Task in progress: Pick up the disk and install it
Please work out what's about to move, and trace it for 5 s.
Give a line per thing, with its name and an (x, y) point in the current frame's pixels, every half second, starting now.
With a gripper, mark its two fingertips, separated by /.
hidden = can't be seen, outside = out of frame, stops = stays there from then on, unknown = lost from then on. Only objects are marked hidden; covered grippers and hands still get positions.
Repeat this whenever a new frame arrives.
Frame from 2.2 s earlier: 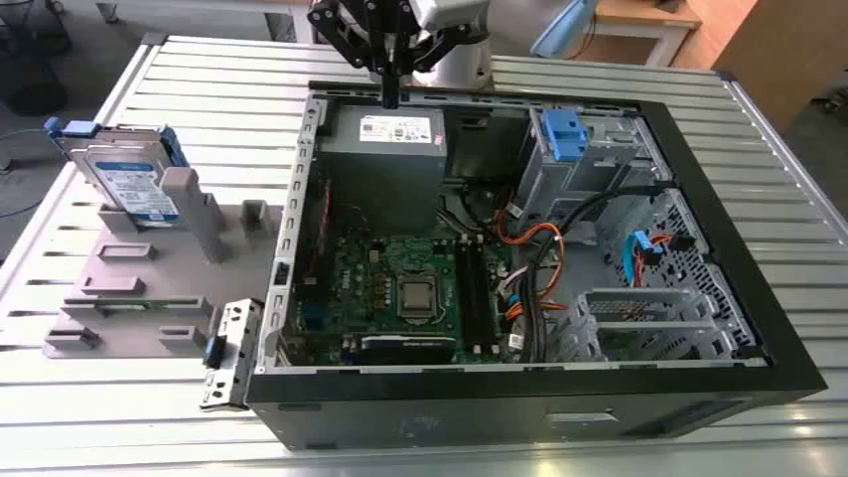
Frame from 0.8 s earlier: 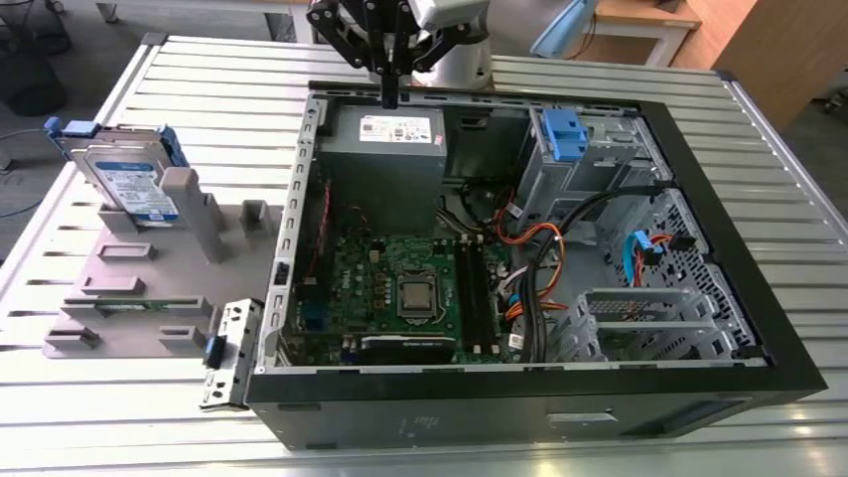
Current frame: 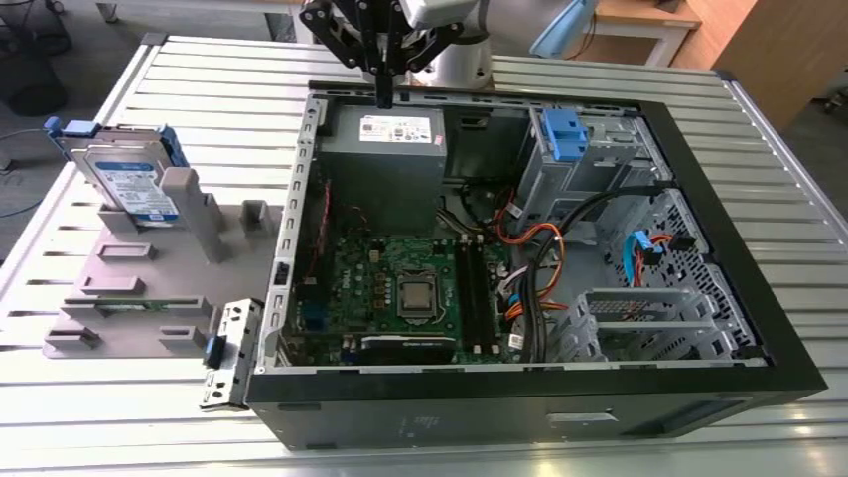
gripper: (388, 103)/(387, 103) (388, 103)/(387, 103) (387, 103)/(386, 103) (381, 103)/(381, 103) (373, 103)/(372, 103) (362, 102)/(361, 102) (351, 102)/(351, 102) (347, 102)/(347, 102) (346, 102)/(346, 102) (343, 102)/(342, 102) (336, 101)/(335, 101)

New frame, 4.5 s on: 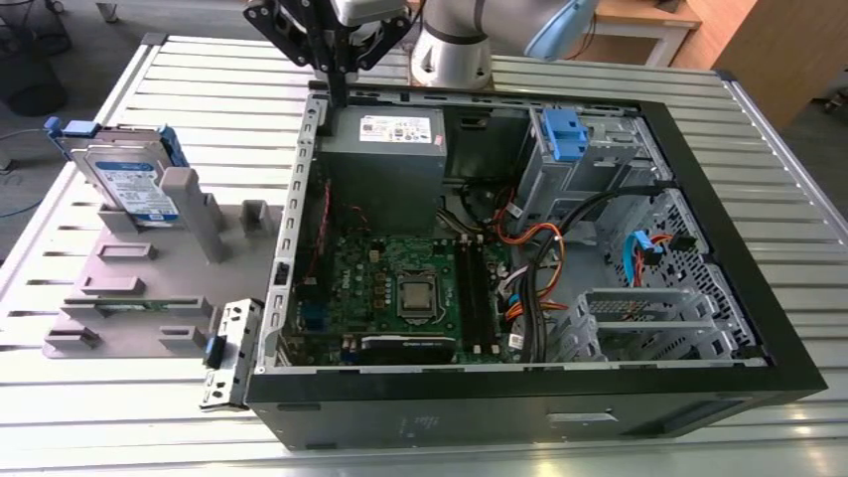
gripper: (343, 102)/(342, 102) (336, 101)/(335, 101) (332, 101)/(332, 101) (330, 101)/(330, 101) (327, 101)/(326, 101) (323, 101)/(323, 101) stops

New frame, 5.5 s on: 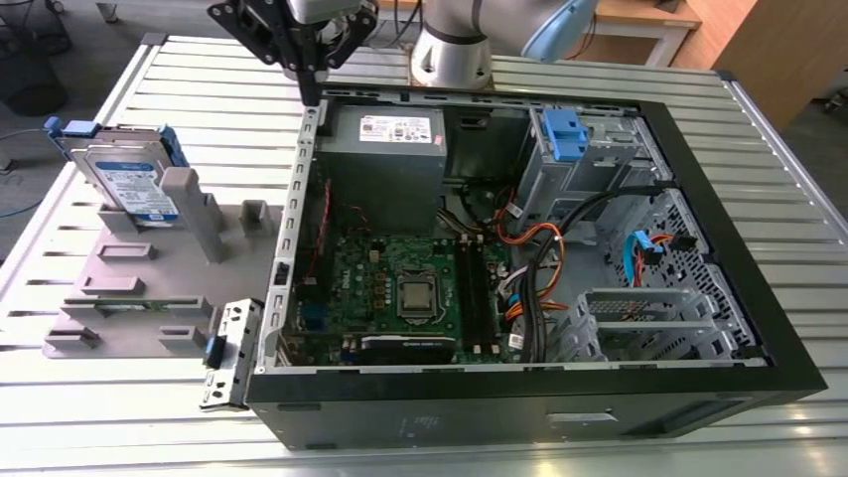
gripper: (316, 101)/(315, 100) (314, 100)/(314, 100) (312, 100)/(311, 100) (308, 100)/(308, 100) (305, 100)/(304, 100) (301, 100)/(300, 100) (296, 100)/(295, 100) (291, 99)/(290, 99) (284, 99)/(283, 99) (276, 99)/(276, 99) (268, 98)/(267, 98)

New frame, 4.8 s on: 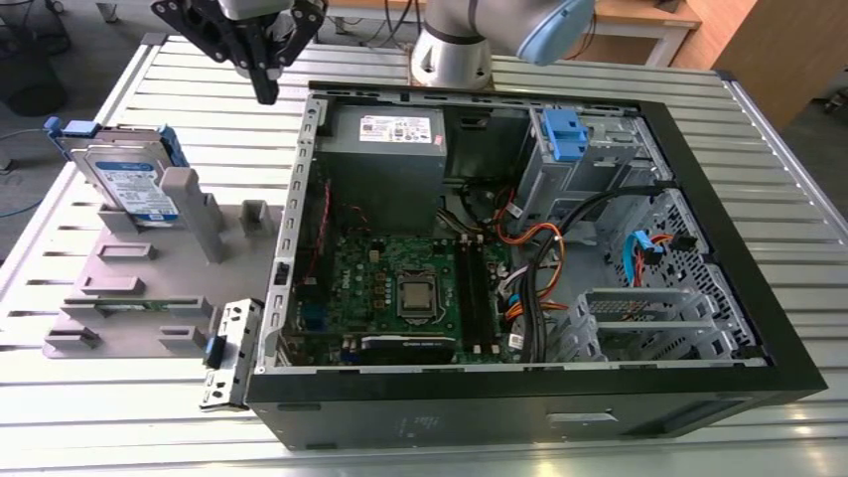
gripper: (271, 99)/(271, 99) (262, 98)/(261, 98) (252, 98)/(252, 98) (245, 97)/(244, 97) (244, 97)/(243, 97) (243, 97)/(243, 97) (243, 97)/(242, 97) (238, 97)/(238, 97) (231, 97)/(230, 97) (220, 97)/(220, 96) (209, 96)/(208, 96)

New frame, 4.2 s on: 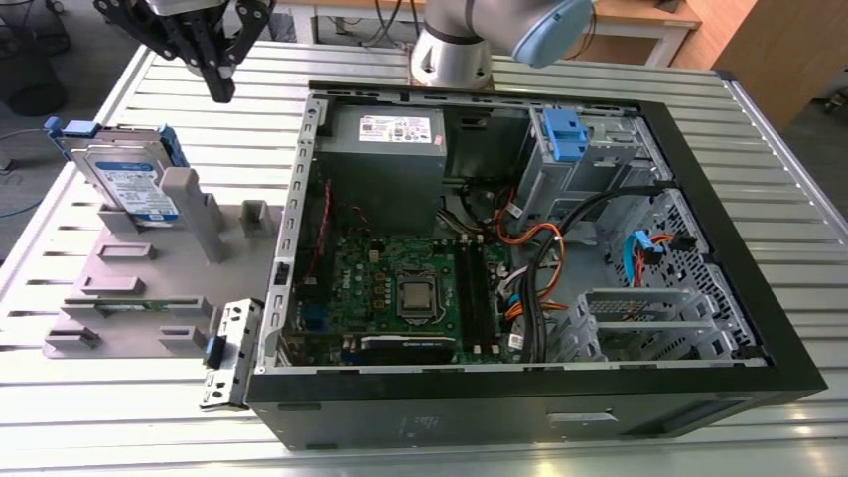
gripper: (227, 97)/(226, 97) (214, 96)/(213, 96) (205, 96)/(204, 96) (196, 96)/(195, 96) (188, 96)/(188, 96) (180, 96)/(179, 96) (170, 96)/(169, 96) (160, 96)/(160, 96) stops

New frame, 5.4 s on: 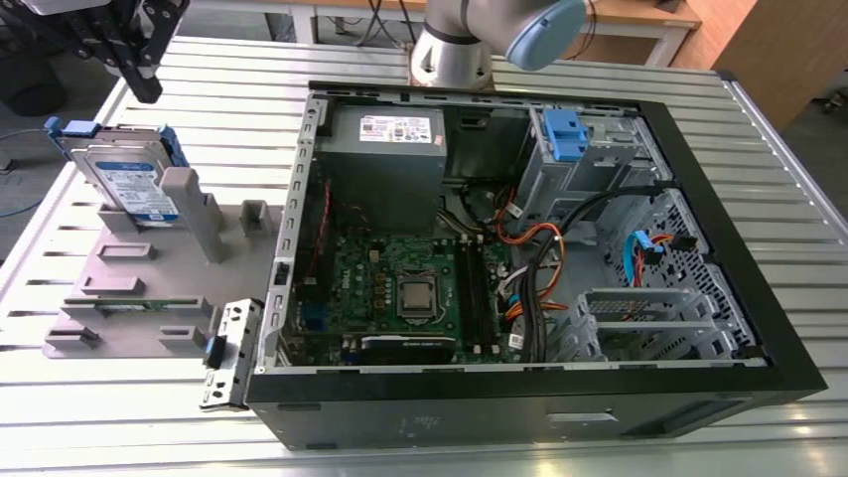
gripper: (155, 97)/(155, 97) (154, 97)/(153, 97) (151, 97)/(151, 97) (148, 97)/(147, 97) (146, 97)/(146, 97) (146, 97)/(146, 97) (146, 97)/(145, 97) (142, 97)/(141, 97) stops

